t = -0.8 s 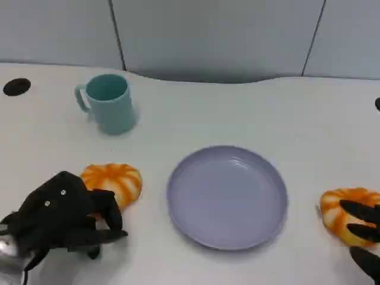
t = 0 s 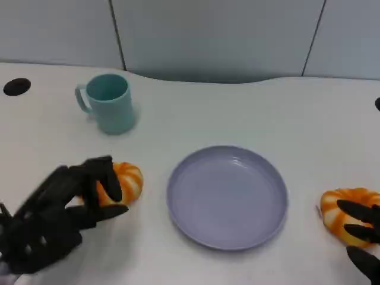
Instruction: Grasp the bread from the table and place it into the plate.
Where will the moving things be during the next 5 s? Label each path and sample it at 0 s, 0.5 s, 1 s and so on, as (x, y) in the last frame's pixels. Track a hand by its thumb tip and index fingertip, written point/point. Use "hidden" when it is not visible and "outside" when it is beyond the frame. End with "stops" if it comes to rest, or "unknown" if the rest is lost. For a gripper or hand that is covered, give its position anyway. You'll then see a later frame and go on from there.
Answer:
orange striped bread roll: (112, 188) (112, 188) (112, 188) (112, 187) (117, 179) (124, 170) (166, 159) (209, 147) (235, 148) (236, 164) (236, 164)
left robot hand: (128, 208)/(118, 200) (111, 216)/(136, 166) (109, 204)/(134, 157) (110, 199)/(130, 161) (113, 194)/(129, 159) (116, 188)/(129, 154) (155, 181)/(172, 143) (193, 175)/(214, 132) (215, 174)/(241, 136) (213, 180)/(244, 158) (208, 175)/(241, 160)
right robot hand: (347, 248)/(337, 201) (344, 248)/(335, 202) (343, 247)/(334, 200) (345, 248)/(335, 202) (345, 248)/(335, 201) (345, 248)/(335, 200) (344, 248)/(335, 200) (343, 248)/(334, 201) (341, 249)/(332, 201) stops

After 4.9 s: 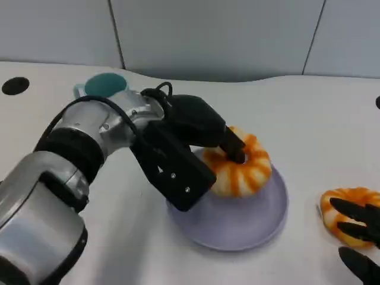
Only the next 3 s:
orange striped bread roll: (236, 163) (234, 167) (231, 171) (228, 176) (225, 177) stops
left robot hand: (209, 176)/(242, 161) (203, 169)/(237, 155) (197, 161)/(232, 149) (191, 153)/(227, 143) (190, 153)/(218, 154) (173, 156)/(212, 122) (131, 173)/(131, 159)

